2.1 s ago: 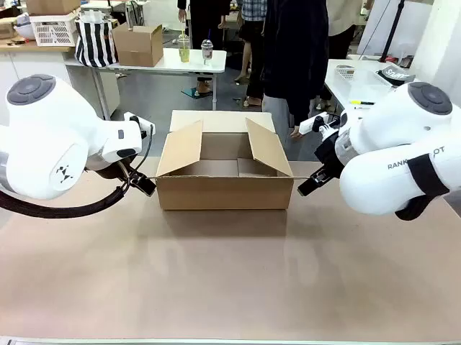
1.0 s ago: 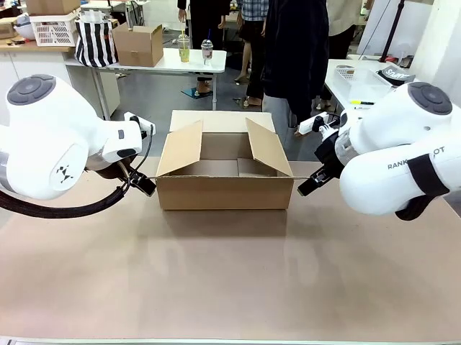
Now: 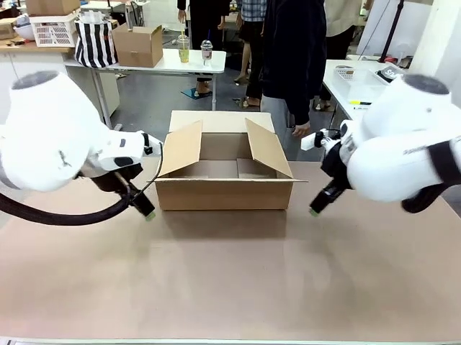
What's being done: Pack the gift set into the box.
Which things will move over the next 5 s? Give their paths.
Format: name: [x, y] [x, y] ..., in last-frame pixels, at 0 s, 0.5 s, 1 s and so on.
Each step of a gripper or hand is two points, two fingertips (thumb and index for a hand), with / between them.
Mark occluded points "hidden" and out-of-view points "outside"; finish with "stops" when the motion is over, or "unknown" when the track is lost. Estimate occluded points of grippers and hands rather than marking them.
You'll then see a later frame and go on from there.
small white box: hidden hidden hidden hidden hidden hidden hidden [364, 70] [358, 78] [353, 78] [352, 78]
hand on the left: [306, 134]/[297, 137] [308, 134]/[299, 137] [309, 133]/[299, 137] [326, 116]/[319, 122] [366, 84]/[366, 93] [398, 92]/[403, 99] [385, 77]/[385, 83] [373, 67]/[371, 70] [364, 75]/[370, 72] [356, 76]/[361, 76] [347, 80]/[347, 83]
robot's left gripper: [152, 215]/[131, 197] [103, 151]/[94, 140] [94, 129]/[87, 124] [95, 113]/[95, 135] [107, 114]/[98, 146] [110, 119]/[100, 150] [117, 63]/[112, 101] [216, 97]/[190, 113] [216, 129]/[185, 127] [221, 125]/[190, 125] [224, 140]/[193, 133]
robot's right gripper: [332, 195]/[310, 211] [362, 152]/[339, 153] [359, 138]/[339, 127] [341, 120]/[341, 76] [346, 107]/[356, 57] [352, 104]/[364, 53] stops

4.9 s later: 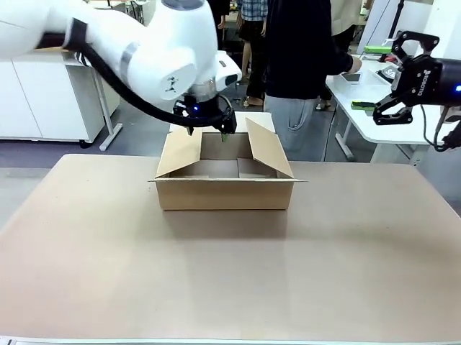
white plastic basket: [360, 77] [360, 77] [360, 77] [360, 77] [360, 77] [353, 83] stops
gray CAMPUS pouch: [395, 75] [395, 75] [395, 75] [387, 55] [368, 62] [352, 78] [351, 79] [351, 79] [351, 79] [351, 79] hidden
hand on the left: [358, 69]/[359, 71] [305, 124]/[298, 130] [282, 129]/[278, 134] [315, 111]/[310, 119] [351, 84]/[353, 86] [362, 81]/[369, 80] [360, 83]/[365, 86] [365, 91]/[363, 98] [367, 100]/[369, 103] outside [373, 79]/[372, 87]
hand on the right: outside [373, 63]/[381, 60] [385, 68]/[393, 65] [383, 46]/[389, 43] [364, 48]/[369, 45] [350, 65]/[356, 65] [350, 68]/[355, 69] [348, 55]/[354, 52] outside outside outside
robot's left gripper: [225, 140]/[194, 133] [216, 147]/[186, 138] [201, 142]/[171, 130] [181, 125]/[150, 114] [169, 123]/[137, 118] [158, 121]/[127, 124] [152, 124]/[126, 135] [148, 132]/[123, 145] stops
robot's right gripper: [351, 105]/[363, 53] [351, 105]/[363, 53] [351, 105]/[363, 53] [351, 105]/[363, 53] [352, 104]/[363, 53] [352, 104]/[363, 53] [352, 104]/[363, 53] [352, 104]/[363, 53] [352, 104]/[363, 53] [301, 100]/[288, 61] [253, 120]/[225, 110]

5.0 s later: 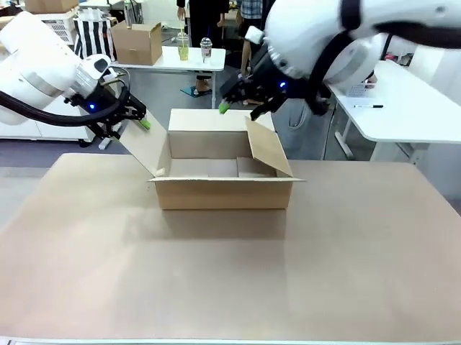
hand on the left: [373, 79]/[372, 87] [388, 84]/[384, 91] [370, 106]/[367, 109] outside outside [375, 83]/[372, 90] outside [286, 124]/[279, 129] outside outside outside
robot's right gripper: [253, 120]/[225, 110] [248, 123]/[218, 116] [266, 120]/[236, 123] [268, 129]/[239, 138] [278, 137]/[249, 149] [304, 112]/[272, 126] [309, 114]/[276, 126] [314, 117]/[282, 129] [331, 138]/[298, 140] [331, 151]/[299, 146] [330, 148]/[298, 146]

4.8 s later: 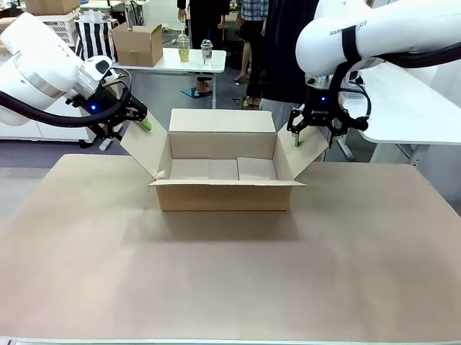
white plastic basket: hidden hidden hidden hidden [308, 85] [264, 91] [238, 93] [223, 121] [224, 144] [225, 163] [225, 163]
gray CAMPUS pouch: hidden hidden hidden hidden hidden [253, 85] [228, 82] [213, 107] [214, 135] [215, 158] [215, 159]
small white box: hidden hidden hidden hidden hidden [286, 86] [268, 86] [262, 111] [262, 140] [261, 163] [261, 164]
yellow highlighter: hidden hidden hidden hidden hidden [249, 96] [222, 97] [205, 128] hidden hidden hidden
white marker with black cap: hidden hidden hidden hidden hidden [254, 100] [227, 102] [212, 133] hidden hidden hidden
hand on the left: outside [374, 84]/[370, 94] outside outside [293, 76]/[292, 89] [229, 74]/[228, 86] [198, 75]/[192, 85] [174, 100]/[167, 106] [177, 131]/[169, 136] [179, 156]/[171, 161] [197, 117]/[190, 128]
hand on the right: outside outside outside outside outside [290, 75]/[298, 79] [278, 75]/[283, 82] [272, 97]/[279, 102] [270, 127]/[278, 133] [269, 152]/[277, 158] [269, 118]/[271, 125]

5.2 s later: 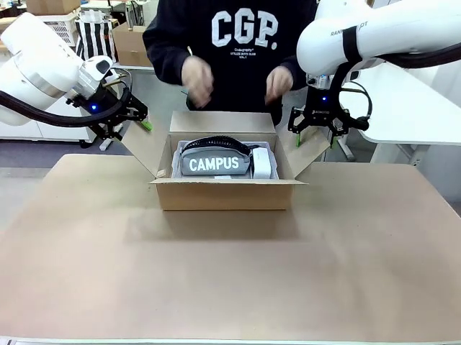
hand on the left: [210, 90]/[202, 106] outside outside outside outside outside outside outside [149, 135]/[141, 146] [178, 136]/[171, 141] [178, 136]/[171, 142]
hand on the right: [269, 95]/[267, 103] outside outside outside outside outside outside outside [290, 135]/[301, 148] [269, 139]/[277, 144] [269, 141]/[276, 146]
robot's left gripper: [150, 130]/[126, 143] [150, 130]/[126, 143] [150, 130]/[126, 143] [150, 130]/[126, 143] [154, 128]/[130, 141] [110, 53]/[106, 88] [31, 38]/[54, 90] [28, 22]/[53, 77] stops
robot's right gripper: [331, 149]/[298, 146] [331, 149]/[298, 146] [331, 149]/[298, 146] [331, 149]/[298, 146] [330, 146]/[297, 143] [351, 101]/[316, 77] [395, 120]/[372, 80] [380, 111]/[354, 71] stops

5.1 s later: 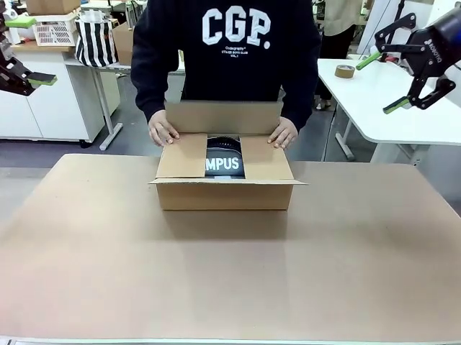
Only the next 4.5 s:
brown cardboard box: [225, 167] [225, 172] [225, 172] [225, 172] [225, 172] [225, 172] [225, 175] [229, 186] [229, 194] [227, 199]
hand on the left: [178, 137]/[171, 142] [187, 138]/[165, 148] [195, 141]/[180, 150] [203, 143]/[195, 151] [210, 147]/[207, 154] [214, 156]/[210, 162] [214, 157]/[207, 165] [206, 149]/[185, 162] [205, 148]/[181, 160] [209, 153]/[189, 159]
hand on the right: [269, 142]/[276, 147] [249, 137]/[259, 144] [244, 138]/[257, 145] [239, 140]/[255, 145] [235, 141]/[253, 148] [234, 143]/[251, 155] [232, 143]/[252, 157] [245, 149]/[260, 160] stops

